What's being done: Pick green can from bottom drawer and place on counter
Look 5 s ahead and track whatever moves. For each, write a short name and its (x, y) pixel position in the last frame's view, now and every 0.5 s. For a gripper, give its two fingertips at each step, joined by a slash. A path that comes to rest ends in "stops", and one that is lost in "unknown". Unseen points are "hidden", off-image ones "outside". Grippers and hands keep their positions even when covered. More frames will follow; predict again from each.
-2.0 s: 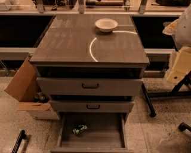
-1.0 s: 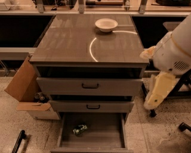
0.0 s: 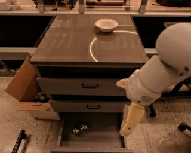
robot gripper with yellow fingers: (116, 84)/(122, 134) (107, 96)/(112, 141) (97, 108)/(102, 148) (90, 116)/(95, 152) (91, 118)/(93, 152) (92, 121)/(92, 152) (92, 124)/(93, 152) (91, 123)/(91, 152) (90, 123)/(90, 152) (90, 121)/(89, 149) (89, 119)/(87, 147)

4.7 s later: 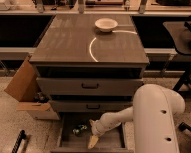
robot gripper with yellow fingers: (90, 120)/(89, 148) (88, 119)/(86, 146) (88, 118)/(85, 145) (87, 118)/(84, 145) (85, 118)/(83, 144) (83, 118)/(81, 143) (81, 118)/(79, 143) (79, 120)/(78, 142) (77, 123)/(76, 140) (76, 127)/(76, 137) (77, 128)/(76, 137)

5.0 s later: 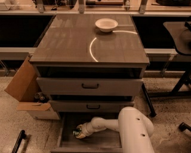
green can: (80, 131) (80, 131) (80, 131) (80, 131) (80, 131) (80, 131) (80, 131) (80, 132) (81, 134) (81, 135) (81, 136)
robot gripper with yellow fingers: (77, 128)/(76, 137) (77, 128)/(76, 137) (77, 128)/(76, 137) (77, 128)/(76, 137) (77, 128)/(76, 137) (77, 128)/(76, 137) (77, 128)/(76, 137) (77, 128)/(77, 138) (78, 129)/(78, 140) (79, 124)/(78, 145) (78, 124)/(78, 145)

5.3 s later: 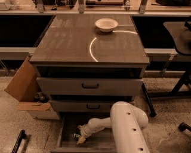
green can: (81, 136) (81, 136) (81, 137) (83, 134) (85, 133) (85, 133) (85, 132) (88, 129) (89, 127) (93, 123) (100, 114)
robot gripper with yellow fingers: (78, 126)/(77, 144) (78, 130)/(77, 142) (77, 131)/(78, 143) (79, 129)/(80, 141) (81, 128)/(83, 140) (81, 127)/(84, 140) (81, 127)/(85, 140) (82, 123)/(87, 137) (83, 121)/(89, 135) (86, 117)/(92, 132) (93, 107)/(99, 123)

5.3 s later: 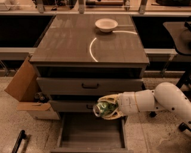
green can: (105, 108) (109, 104) (115, 94) (119, 74) (120, 66) (121, 54) (119, 44) (115, 39) (111, 39) (109, 39) (107, 40)
robot gripper with yellow fingers: (98, 101)/(103, 118) (101, 96)/(107, 114) (106, 85)/(113, 104) (111, 66)/(116, 85) (112, 57)/(117, 76) (113, 45)/(118, 65) (111, 36)/(115, 54) (108, 30)/(110, 48) (104, 30)/(106, 46) (102, 31)/(103, 45) (100, 32)/(101, 46)

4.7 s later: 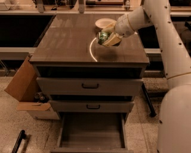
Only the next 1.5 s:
green can: (108, 39) (103, 41) (101, 42) (101, 43)
robot gripper with yellow fingers: (101, 31)/(103, 45) (101, 28)/(103, 49) (106, 21)/(108, 51) (110, 17)/(111, 49)

